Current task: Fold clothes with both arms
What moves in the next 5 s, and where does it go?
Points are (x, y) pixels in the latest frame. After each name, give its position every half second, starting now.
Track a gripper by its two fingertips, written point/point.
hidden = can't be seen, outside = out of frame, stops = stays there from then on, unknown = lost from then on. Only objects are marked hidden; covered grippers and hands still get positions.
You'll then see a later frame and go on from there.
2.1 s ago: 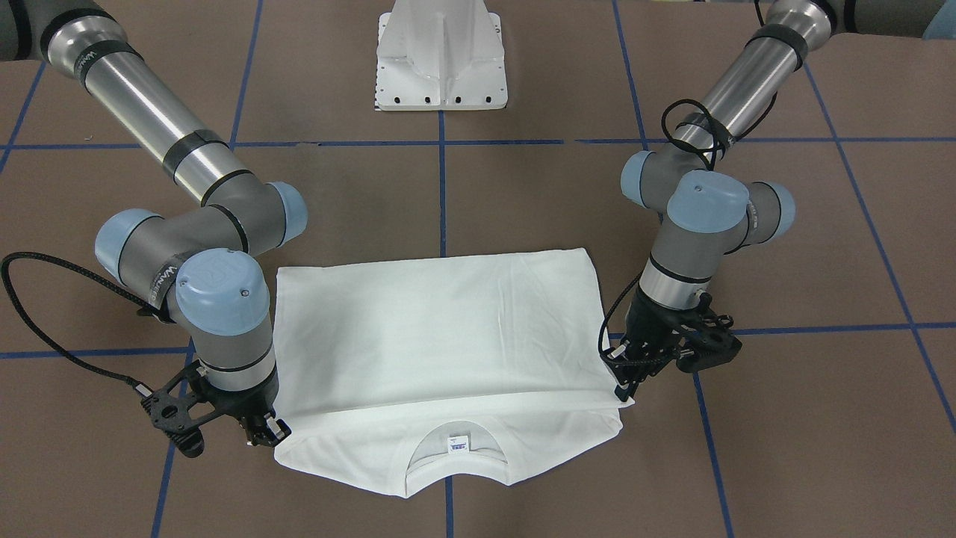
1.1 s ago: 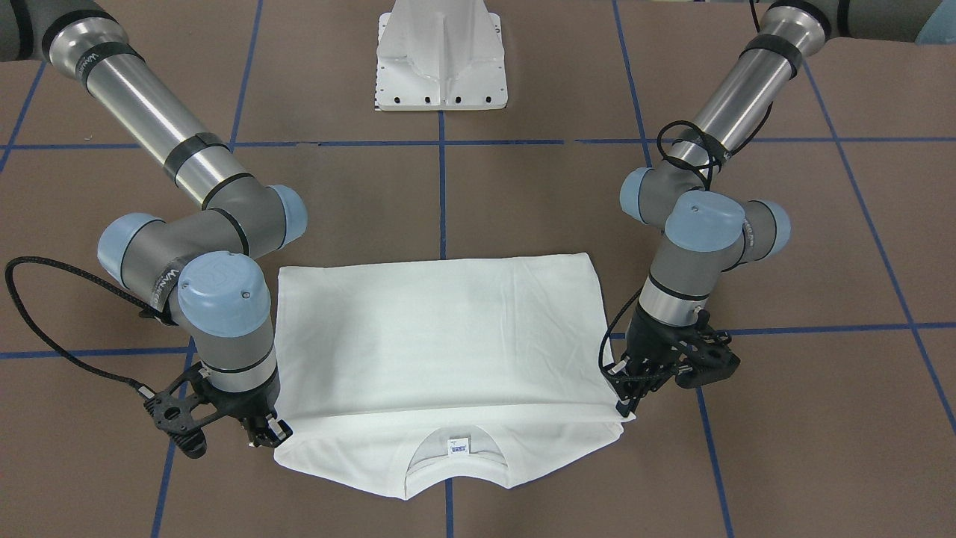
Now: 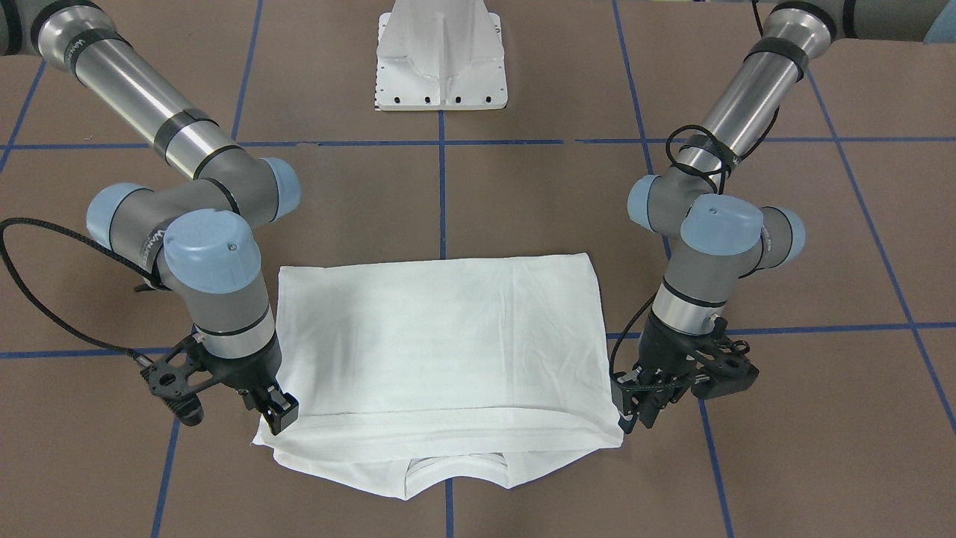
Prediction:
white t-shirt: (442, 374) (442, 374) (442, 374) (442, 374) (420, 341) (399, 307) (377, 274) (369, 248) (361, 223) (357, 210) (358, 210)
robot's left gripper: (644, 426)/(625, 431) (646, 426)/(627, 431) (649, 425)/(629, 429) (652, 423)/(632, 427) (651, 422)/(631, 427) (646, 421)/(625, 425) (619, 374)/(598, 375) (599, 289)/(570, 288) (554, 233)/(529, 235) (532, 221)/(506, 224) (529, 220)/(507, 223)
robot's right gripper: (279, 427)/(256, 405) (294, 333)/(270, 311) (305, 291)/(281, 270) (301, 288)/(281, 270) (287, 277)/(286, 277) (284, 232)/(283, 231) (302, 131)/(302, 131) (320, 74)/(319, 74) (322, 62)/(321, 62) stops

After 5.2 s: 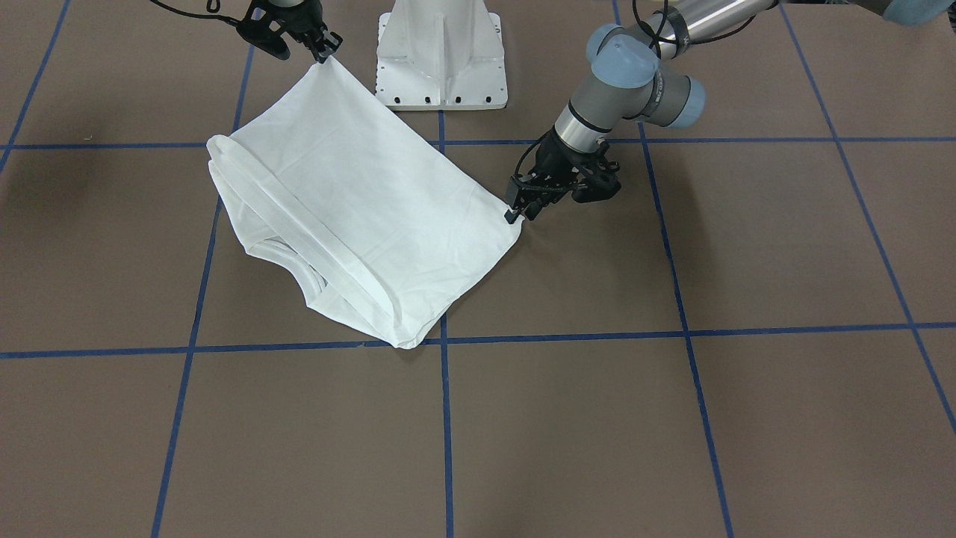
white t-shirt: (358, 209) (358, 209) (358, 209) (361, 210) (374, 217) (403, 255) (432, 294) (449, 317) stops
robot's left gripper: (527, 220)/(507, 223) (525, 222)/(512, 224) (525, 223)/(513, 225) (520, 225)/(519, 225) (532, 243)/(532, 243) (549, 306)/(548, 306) (568, 400)/(568, 401) (572, 442)/(569, 443) (581, 408)/(557, 413) (595, 382)/(570, 385) (605, 376)/(580, 378)
robot's right gripper: (323, 59)/(322, 59) (323, 58)/(323, 57) (323, 58)/(323, 57) (324, 57)/(323, 57) (325, 58)/(323, 57) (335, 70)/(308, 55) (337, 98)/(301, 75) (356, 139)/(321, 117) (380, 160)/(337, 146) (395, 168)/(346, 162) (410, 172)/(360, 173)

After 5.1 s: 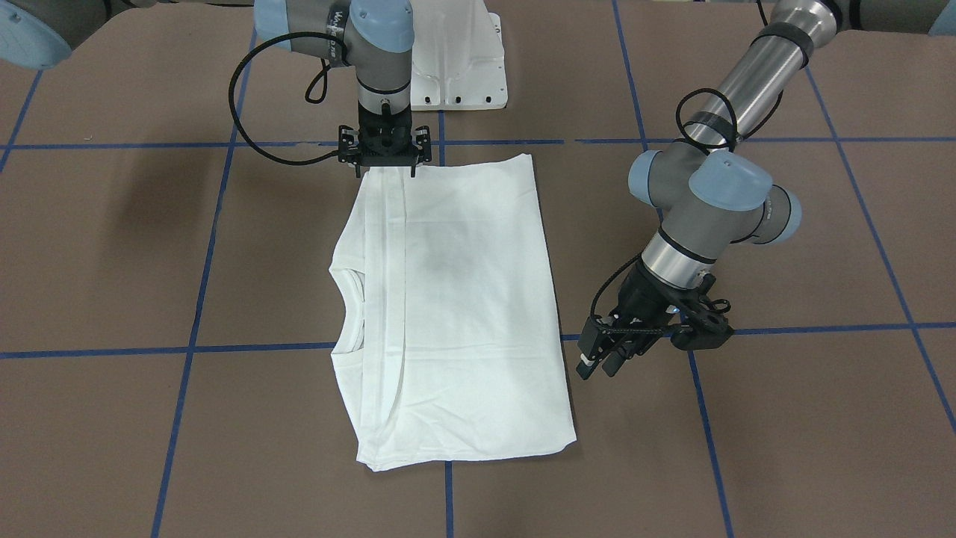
robot's right gripper: (410, 174)/(361, 174) (398, 178)/(350, 178) (359, 173)/(309, 174) (351, 157)/(301, 152) (392, 169)/(353, 150) (393, 188)/(369, 163) (393, 192)/(371, 166) (397, 195)/(374, 169) (392, 195)/(376, 176) (385, 187)/(384, 185) (380, 181)/(378, 179)

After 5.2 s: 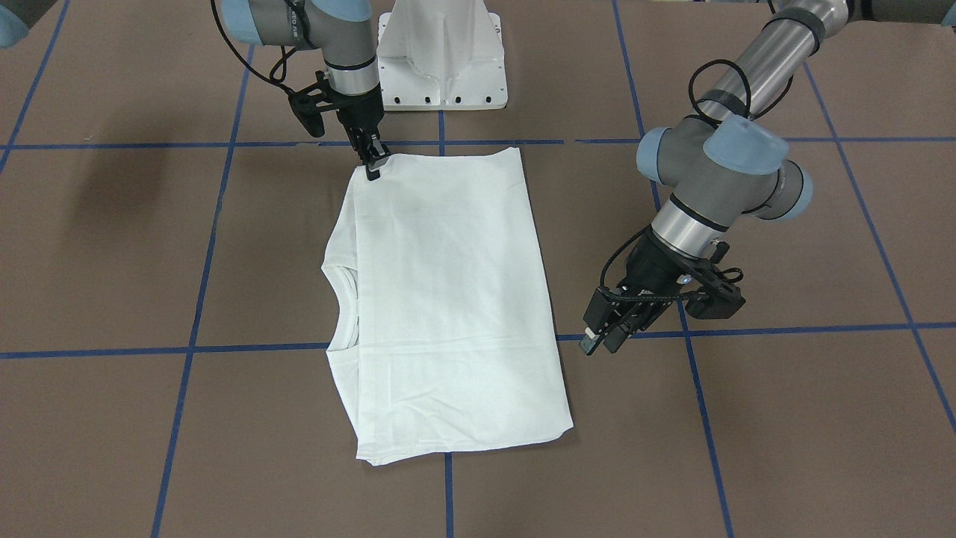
white t-shirt: (444, 311) (444, 309) (444, 307) (444, 306) (444, 306) (444, 306) (443, 305) (442, 301) (441, 298) (437, 257) (435, 239)
robot's left gripper: (608, 351)/(585, 352) (597, 255)/(579, 255) (547, 180)/(533, 181) (526, 163)/(511, 166) (524, 160)/(510, 163) (524, 160)/(511, 163) (521, 155)/(508, 158) (515, 154)/(509, 155) (507, 145)/(506, 145) (495, 90)/(494, 90) (483, 69)/(483, 69)
robot's right gripper: (374, 179)/(372, 177) (373, 175)/(371, 173) (374, 173)/(372, 172) (375, 172)/(373, 171) (375, 171)/(374, 170) (375, 171)/(374, 169) (375, 171)/(374, 169) (375, 171)/(374, 169) (375, 167)/(373, 165) (359, 129)/(358, 127) (355, 126)/(353, 124)

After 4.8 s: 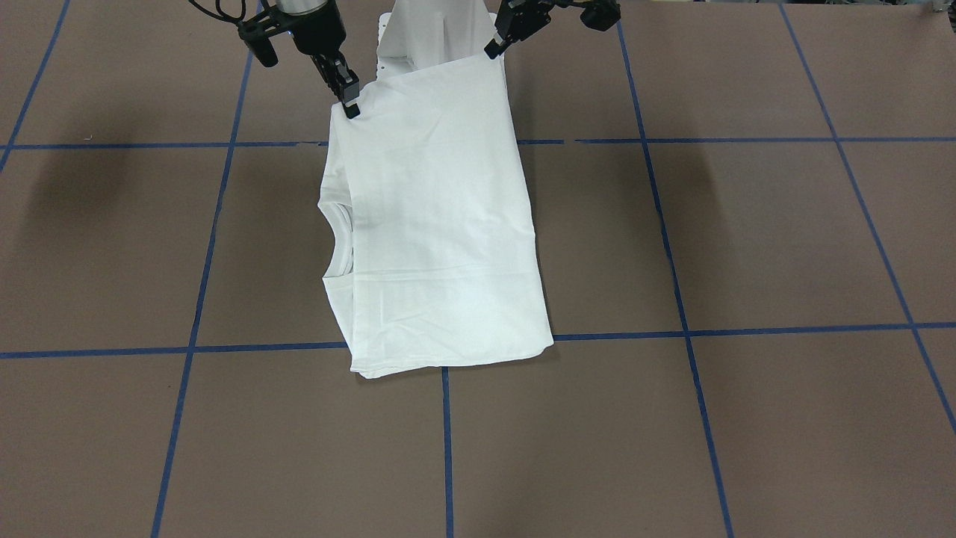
white t-shirt: (435, 227) (435, 254) (437, 279) (441, 295) (446, 311) stops
robot's left gripper: (488, 60)/(488, 60) (486, 110)/(485, 110) (512, 207)/(511, 208) (521, 272)/(520, 272) (535, 313)/(534, 313) (555, 352)/(550, 354) (603, 376)/(579, 383) (674, 355)/(646, 354) (826, 321)/(792, 311) outside/(936, 263) outside
robot's right gripper: (355, 117)/(353, 116) (361, 164)/(359, 162) (366, 238)/(364, 236) (379, 297)/(377, 295) (384, 331)/(381, 329) (375, 369)/(354, 350) (282, 420)/(235, 389) (137, 428)/(81, 406) outside outside outside

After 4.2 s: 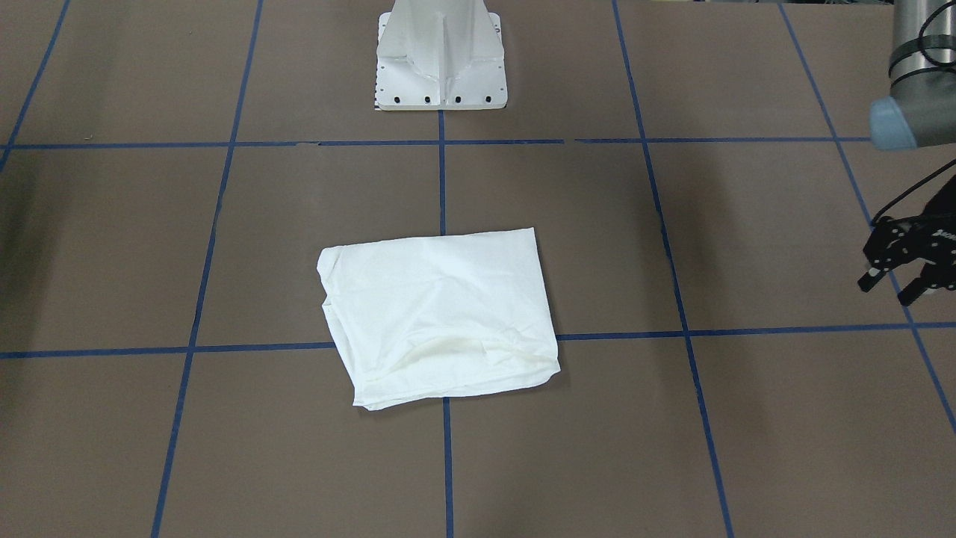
robot's left gripper: (903, 302)/(866, 289) outside outside outside outside outside outside outside outside outside outside

